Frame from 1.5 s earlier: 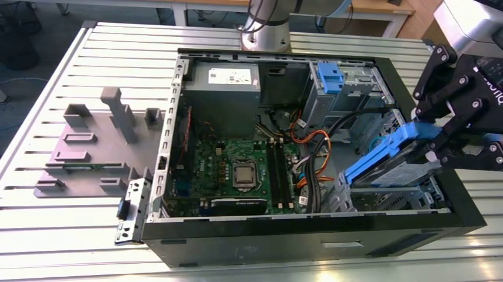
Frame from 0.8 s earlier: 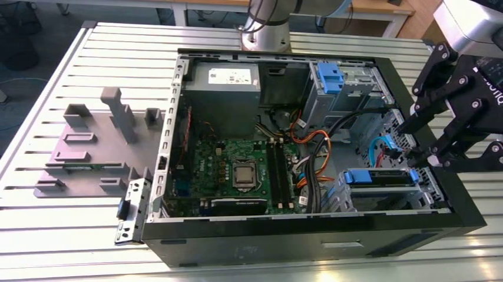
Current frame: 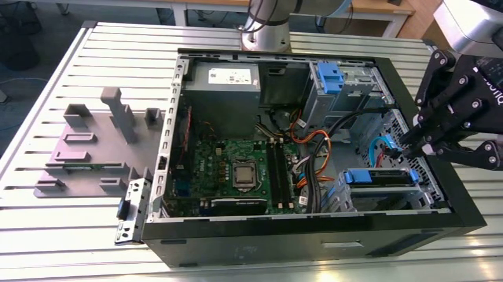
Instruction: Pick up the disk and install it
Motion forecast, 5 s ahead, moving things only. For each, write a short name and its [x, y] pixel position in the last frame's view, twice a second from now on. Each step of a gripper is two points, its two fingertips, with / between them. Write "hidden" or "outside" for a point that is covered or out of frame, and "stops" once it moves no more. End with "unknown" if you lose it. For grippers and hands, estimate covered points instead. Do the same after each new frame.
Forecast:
gripper: [408, 143]/[415, 163] [410, 149]/[412, 156] [411, 152]/[411, 154] [411, 153]/[411, 153] [411, 153]/[411, 154] [411, 154]/[411, 155] [413, 155]/[413, 155] [415, 155]/[415, 155] stops

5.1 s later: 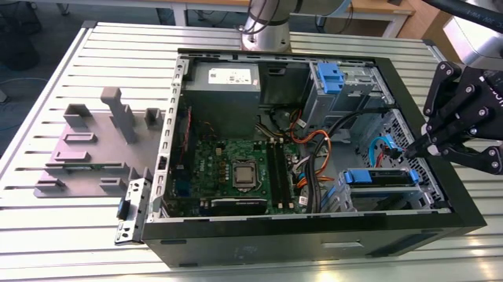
gripper: [418, 157]/[418, 158] [417, 159]/[417, 159] [416, 161]/[416, 161] [416, 162]/[416, 163] [415, 164]/[416, 164] stops

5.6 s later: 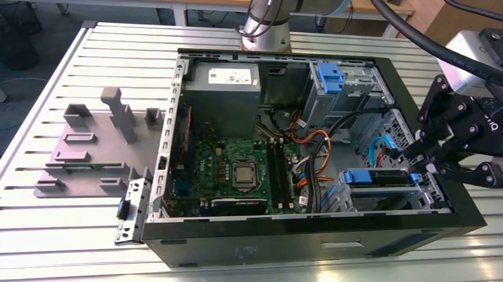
gripper: [414, 163]/[417, 172] [412, 156]/[420, 179] [411, 154]/[421, 181] [411, 150]/[421, 176] [412, 149]/[421, 174] [415, 148]/[424, 173] [415, 148]/[424, 173] [414, 149]/[423, 173] [414, 147]/[423, 171] stops

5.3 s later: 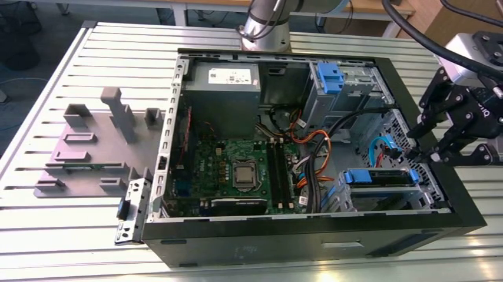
gripper: [415, 143]/[424, 166] [416, 143]/[424, 165] [415, 144]/[424, 167] [414, 146]/[422, 169] [412, 149]/[420, 171] [411, 150]/[419, 172] [411, 150]/[419, 172] [412, 154]/[417, 168] [413, 158]/[415, 164] stops

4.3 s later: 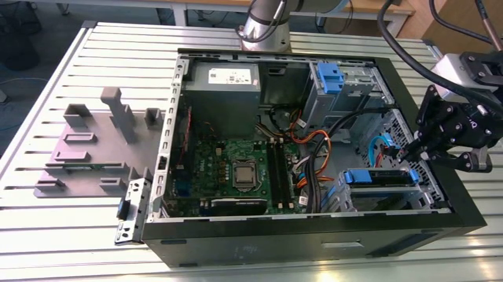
gripper: [413, 158]/[415, 164] [413, 158]/[415, 164] [411, 158]/[414, 164] [406, 159]/[408, 165] [404, 160]/[406, 166] [405, 164]/[407, 170] [407, 168]/[409, 175] [407, 171]/[409, 177] stops

